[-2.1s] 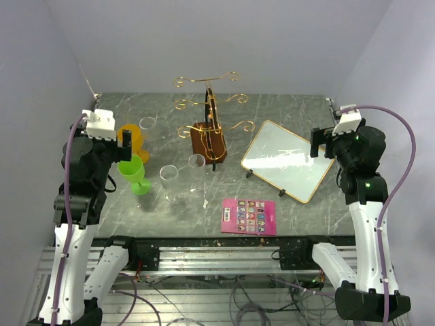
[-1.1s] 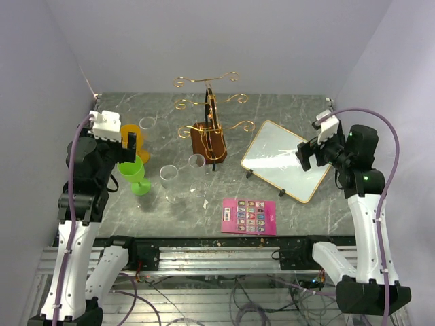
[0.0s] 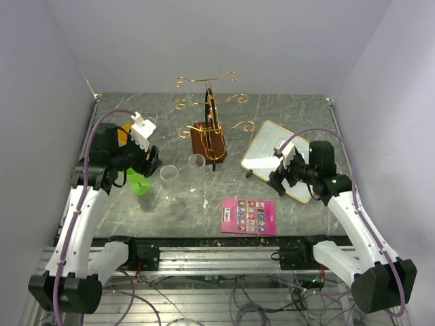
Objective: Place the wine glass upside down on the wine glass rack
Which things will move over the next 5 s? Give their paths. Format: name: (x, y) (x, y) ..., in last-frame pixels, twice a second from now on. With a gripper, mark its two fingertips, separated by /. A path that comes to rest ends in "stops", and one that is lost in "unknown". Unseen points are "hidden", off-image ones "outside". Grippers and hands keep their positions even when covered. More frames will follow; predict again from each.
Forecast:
clear wine glass: (170, 183) (170, 183) (170, 183) (169, 183) (167, 182) (163, 181) (159, 171) (179, 125) (206, 74) (213, 64) (216, 64)
robot's left gripper: (150, 151)/(162, 162) (164, 162)/(171, 169) (162, 162)/(170, 168) (164, 165)/(167, 168) (165, 168)/(165, 168) (162, 168)/(162, 168) (152, 157)/(152, 157) (165, 107)/(165, 107) (185, 56)/(185, 56) (192, 52)/(192, 52) (196, 52)/(196, 52)
robot's right gripper: (267, 182)/(280, 162) (267, 181)/(281, 162) (268, 181)/(281, 162) (268, 181)/(282, 162) (269, 181)/(283, 163) (270, 181)/(285, 163) (271, 167)/(287, 148) (261, 132)/(277, 113) (247, 101)/(259, 91) (239, 85)/(247, 81) (240, 82)/(243, 80)

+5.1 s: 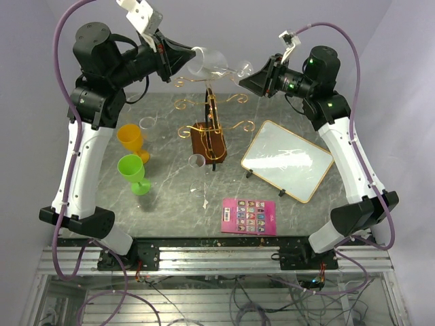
clear wine glass: (217, 64) (219, 66) (243, 65) (273, 62) (285, 70) (287, 81) (279, 91) (265, 100) (250, 102) (235, 92) (230, 91)
robot's left gripper: (196, 52)/(196, 52) (198, 53)/(198, 53) (189, 51)/(206, 69) (184, 76)/(202, 96) (207, 110)/(215, 130) (211, 128)/(214, 140) (211, 134)/(211, 139) (209, 133)/(209, 138) (208, 122)/(210, 140) (191, 105)/(199, 127) (168, 91)/(182, 112)
robot's right gripper: (240, 82)/(242, 80) (242, 80)/(242, 79) (261, 78)/(261, 78) (300, 74)/(301, 74) (325, 72)/(326, 72) (323, 82)/(324, 81) (317, 90)/(319, 89) (294, 85)/(295, 84) (273, 81)/(273, 80) (258, 68)/(258, 67) (244, 68)/(244, 67)

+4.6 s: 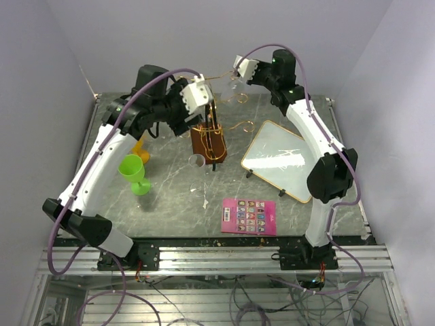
clear wine glass: (233, 90) (229, 91) (226, 91) (224, 92) (226, 92) (228, 92) stops
robot's left gripper: (185, 101)/(195, 124) (166, 90)/(181, 111) (162, 88)/(177, 109) (161, 88)/(177, 108) (161, 90)/(176, 110) (161, 90)/(176, 110) (160, 91)/(176, 111) (159, 92)/(174, 112) (158, 93)/(173, 113) (156, 95)/(171, 114) (153, 96)/(169, 114)
robot's right gripper: (256, 66)/(256, 65) (242, 70)/(242, 69) (233, 71)/(233, 70) (234, 72)/(234, 70) (239, 70)/(239, 69) (242, 71)/(242, 70) (243, 72)/(244, 71) (240, 77)/(240, 76) (239, 79)/(239, 76) (241, 81)/(241, 71) (243, 87)/(243, 70)

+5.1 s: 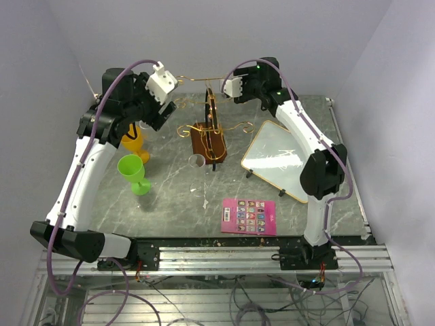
clear wine glass: (150, 132) (150, 132) (150, 132) (150, 132) (150, 132) (150, 131) (152, 130) (151, 121) (158, 99) (173, 68) (184, 61)
robot's left gripper: (152, 96)/(169, 114) (136, 92)/(157, 103) (134, 102)/(154, 109) (140, 107)/(153, 113) (141, 116)/(151, 120) (143, 117)/(149, 120) (147, 119)/(147, 120) (148, 113)/(148, 113) (131, 75)/(131, 75) (146, 53)/(146, 53) (164, 52)/(164, 52)
robot's right gripper: (244, 87)/(244, 70) (257, 88)/(260, 71) (276, 91)/(287, 74) (283, 103)/(298, 88) (284, 106)/(298, 91) (283, 109)/(298, 94) (283, 109)/(298, 94) (281, 111)/(297, 94) (276, 102)/(294, 84) (245, 82)/(261, 68) (215, 81)/(225, 73)

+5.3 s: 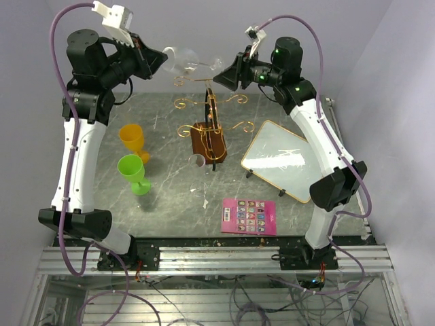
clear wine glass: (190, 62) (191, 63) (192, 68) (199, 74) (213, 85) (224, 109) (228, 140) (230, 161) (230, 164) (227, 165) (215, 146)
robot's left gripper: (166, 55)/(166, 55) (168, 57)/(168, 57) (171, 62)/(171, 62) (170, 69)/(180, 74) (157, 68)/(174, 84) (175, 77)/(188, 96) (213, 99)/(216, 123) (225, 122)/(223, 134) (225, 129)/(224, 133) (223, 134)/(223, 134) (204, 110)/(204, 110)
robot's right gripper: (214, 78)/(220, 74) (217, 73)/(221, 71) (219, 72)/(220, 72) (229, 69)/(230, 68) (242, 66)/(243, 66) (244, 79)/(245, 77) (235, 114)/(235, 112) (233, 128)/(233, 126) (233, 130)/(233, 129) (234, 134)/(231, 124) (240, 132)/(237, 112)

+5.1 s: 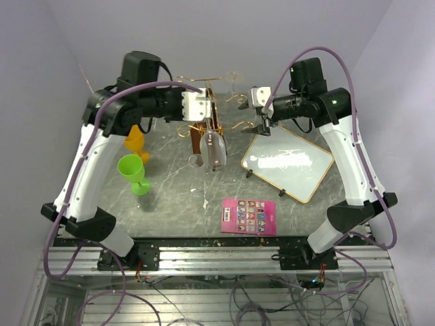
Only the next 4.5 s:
clear wine glass: (213, 143) (181, 93) (179, 94) (184, 97) (190, 100) (193, 96) (193, 93) stops
robot's left gripper: (199, 106)/(199, 106) (147, 67)/(147, 67) (133, 71)/(133, 71) (145, 74)/(145, 74) (164, 77)/(164, 77) (179, 77)/(179, 77) (178, 67)/(178, 67) (173, 68)/(173, 68) (172, 70)/(172, 70) (172, 73)/(172, 73)
robot's right gripper: (241, 131)/(238, 110) (254, 120)/(256, 97) (259, 118)/(262, 95) (259, 121)/(261, 98) (259, 122)/(262, 99) (261, 122)/(263, 100) stops

